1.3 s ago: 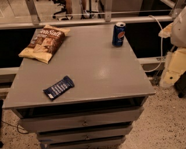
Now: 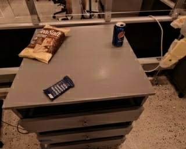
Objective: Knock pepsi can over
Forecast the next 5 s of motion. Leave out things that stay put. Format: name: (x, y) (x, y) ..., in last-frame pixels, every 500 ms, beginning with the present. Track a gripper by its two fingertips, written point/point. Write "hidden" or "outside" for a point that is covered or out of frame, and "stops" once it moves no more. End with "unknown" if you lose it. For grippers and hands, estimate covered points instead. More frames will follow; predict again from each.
blue pepsi can: (119, 34) (119, 34) (119, 34) (119, 34) (119, 34) (119, 34) (117, 34) (109, 36) (100, 41) (92, 44) (90, 44)
robot gripper: (162, 65)/(172, 24) (152, 51)/(165, 21) (139, 43)/(155, 21) (131, 41)/(146, 23) (123, 40)/(138, 24) (115, 41)/(127, 25) (110, 42)/(120, 27) (108, 45)/(115, 29) (109, 47)/(112, 29) (108, 49)/(110, 29) (107, 49)/(109, 29)

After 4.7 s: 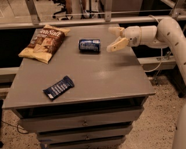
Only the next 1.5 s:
blue pepsi can: (90, 46) (90, 43) (90, 41) (91, 40)

